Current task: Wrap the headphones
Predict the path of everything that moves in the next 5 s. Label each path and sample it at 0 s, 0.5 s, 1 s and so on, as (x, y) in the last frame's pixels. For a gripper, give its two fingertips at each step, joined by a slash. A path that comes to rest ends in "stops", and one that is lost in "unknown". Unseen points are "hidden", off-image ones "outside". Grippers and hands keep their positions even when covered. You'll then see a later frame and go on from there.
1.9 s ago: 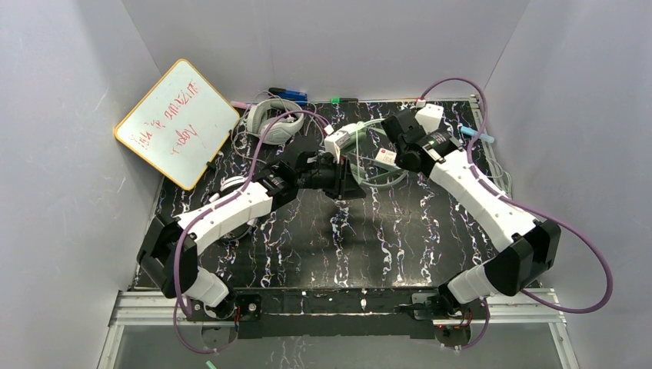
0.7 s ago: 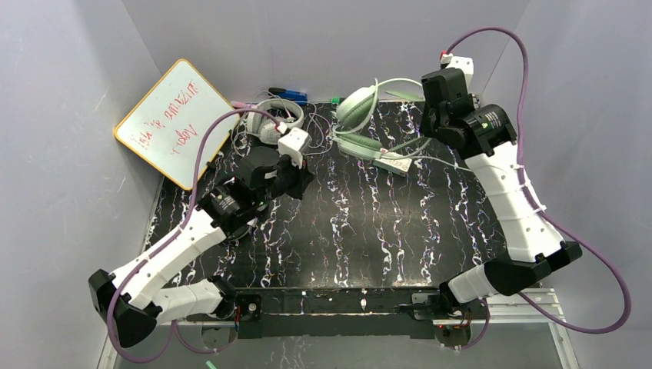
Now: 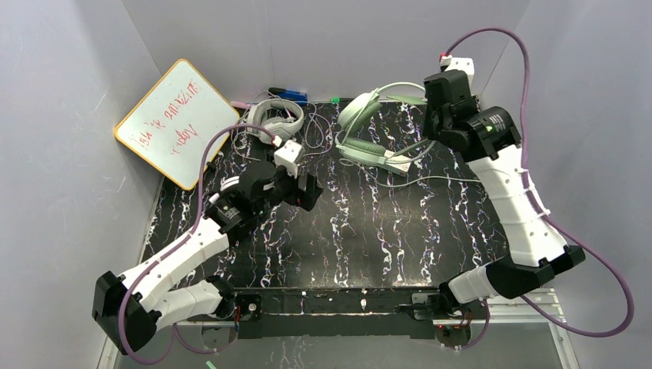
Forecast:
mint green headphones with cable: (378, 127) (388, 110) (385, 100) (386, 98) (390, 99) (391, 108) (384, 135) (377, 179) (370, 222) (363, 252) (334, 267)
robot's left gripper: (298, 175)/(323, 189) (323, 175)/(344, 192) (362, 176)/(381, 198) (383, 164)/(402, 181) (394, 173)/(395, 174) (229, 142)/(230, 142) (272, 162)/(273, 162) (285, 156)/(287, 157) (285, 153)/(286, 153) (317, 144)/(318, 144) (326, 138)/(327, 139)
robot's right gripper: (435, 125)/(437, 126) (444, 111)/(446, 111) (439, 106)/(441, 107) (438, 106)/(440, 106) (447, 104)/(449, 105) (444, 123)/(446, 123) (440, 136)/(442, 137) (419, 134)/(421, 134) (372, 183)/(373, 182) (364, 208)/(365, 207) (343, 240)/(344, 239)

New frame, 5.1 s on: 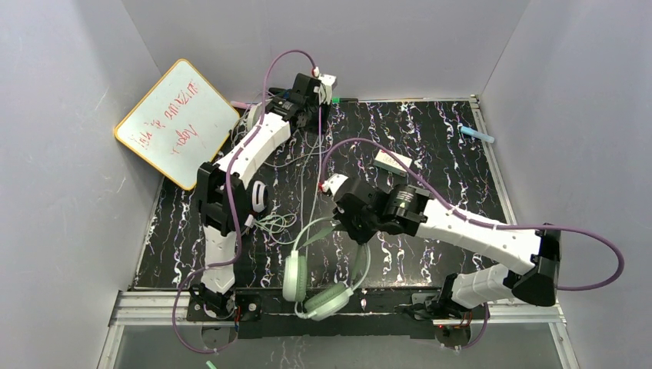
mint green headphones with cable: (324, 270) (334, 251) (341, 201) (348, 156) (349, 135) (353, 124) (358, 128) (360, 128) (361, 126) (362, 118) (367, 111)
robot's left gripper: (324, 129)/(325, 130) (320, 104)/(321, 105) (315, 94)/(317, 95) (315, 113)/(316, 114) (319, 151)/(320, 152) (336, 175)/(337, 176) (321, 178)/(323, 178) (337, 166)/(338, 166) (336, 152)/(337, 152) (314, 148)/(316, 148) (300, 137)/(301, 137)
robot's right gripper: (351, 235)/(353, 234) (377, 229)/(378, 228) (398, 199)/(400, 199) (392, 169)/(394, 169) (395, 154)/(396, 155) (389, 142)/(390, 143) (395, 153)/(397, 154) (397, 152)/(397, 152) (394, 152)/(394, 152) (391, 153)/(391, 153) (394, 146)/(394, 146)

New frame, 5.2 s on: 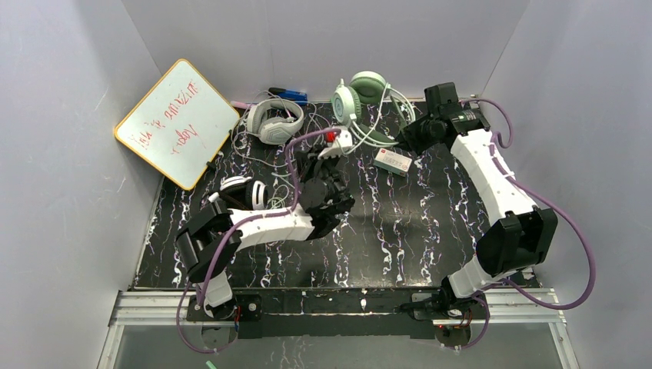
mint green headphones with cable: (369, 108) (375, 91) (380, 96) (381, 98) (378, 95) (376, 93) (367, 109) (352, 153) (343, 183) (335, 213) (329, 214)
robot's left gripper: (296, 149)/(297, 149) (288, 170)/(289, 170) (287, 171)/(288, 171) (290, 155)/(291, 155) (307, 188)/(308, 188) (310, 202)/(312, 203) (319, 206)/(320, 206) (319, 188)/(320, 188) (322, 178)/(323, 178) (314, 168)/(315, 168) (305, 165)/(306, 165)
robot's right gripper: (396, 143)/(396, 143) (401, 130)/(401, 130) (414, 130)/(414, 130) (417, 130)/(417, 130) (416, 122)/(416, 122) (419, 106)/(419, 106) (406, 127)/(406, 127) (385, 167)/(385, 167) (368, 194)/(368, 194) (365, 201)/(365, 201) (356, 194)/(356, 194)

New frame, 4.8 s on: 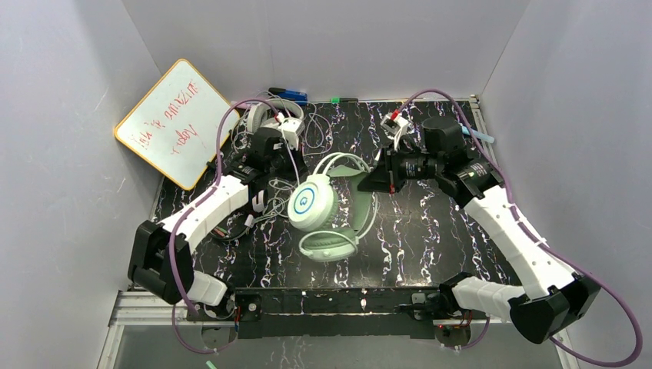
mint green headphones with cable: (330, 208) (328, 224) (329, 232) (336, 219) (342, 194) (347, 157) (353, 133) (360, 119) (364, 102) (367, 84) (369, 71)
robot's left gripper: (306, 168)/(307, 169) (313, 150)/(315, 151) (301, 149)/(302, 149) (291, 142)/(292, 143) (292, 152)/(293, 152) (315, 163)/(316, 164) (316, 187)/(318, 187) (324, 205)/(325, 205) (325, 217)/(326, 218) (332, 204)/(333, 205) (327, 204)/(329, 205)
robot's right gripper: (358, 185)/(358, 185) (347, 213)/(347, 213) (369, 213)/(369, 213) (379, 211)/(379, 211) (394, 200)/(394, 200) (395, 165)/(395, 165) (391, 151)/(391, 151) (397, 134)/(397, 134) (397, 132)/(397, 132) (395, 111)/(395, 111) (402, 104)/(402, 104)

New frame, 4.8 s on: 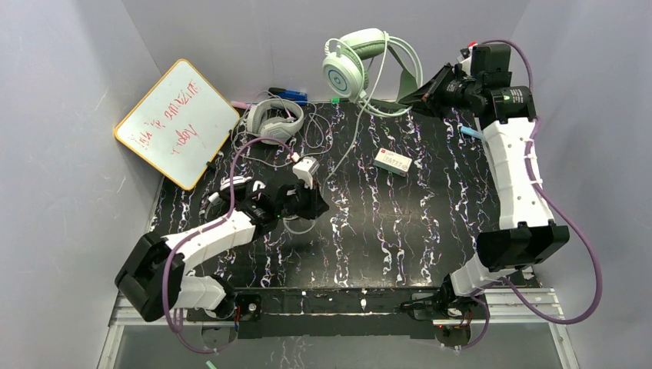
mint green headphones with cable: (369, 71) (369, 73) (371, 78) (372, 83) (371, 84) (371, 84) (370, 94) (365, 118) (354, 144) (341, 169) (328, 195)
robot's left gripper: (327, 206)/(329, 207) (325, 205)/(328, 206) (318, 203)/(329, 207) (311, 200)/(325, 222) (323, 207)/(322, 236) (321, 216)/(319, 233) (315, 218)/(316, 219) (304, 194)/(305, 194) (303, 163)/(304, 163) (306, 162)/(307, 162) (300, 162)/(301, 162)
robot's right gripper: (401, 102)/(401, 102) (404, 109)/(404, 109) (408, 113)/(408, 113) (408, 113)/(408, 113) (408, 113)/(408, 113) (406, 113)/(406, 113) (407, 117)/(407, 117) (403, 134)/(403, 134) (387, 167)/(387, 167) (373, 197)/(373, 197) (365, 204)/(365, 204)

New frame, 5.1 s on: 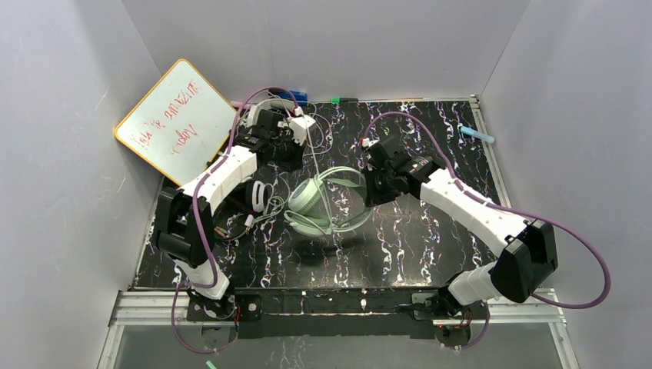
mint green headphones with cable: (325, 202) (346, 194) (375, 186) (357, 184) (342, 217) (334, 230) (340, 207) (350, 176) (349, 131) (344, 114) (347, 107)
robot's left gripper: (301, 166)/(302, 166) (299, 168)/(300, 168) (294, 157)/(295, 158) (284, 127)/(286, 128) (289, 118)/(291, 118) (288, 98)/(289, 98) (282, 96)/(283, 96) (287, 98)/(288, 98) (301, 119)/(302, 119) (320, 180)/(321, 180) (322, 192)/(324, 192)
robot's right gripper: (370, 204)/(370, 204) (393, 191)/(393, 191) (418, 187)/(418, 187) (403, 183)/(403, 183) (381, 205)/(381, 205) (372, 225)/(372, 225) (384, 211)/(384, 211) (392, 181)/(392, 181) (390, 139)/(390, 139) (382, 136)/(382, 136) (380, 136)/(380, 136)

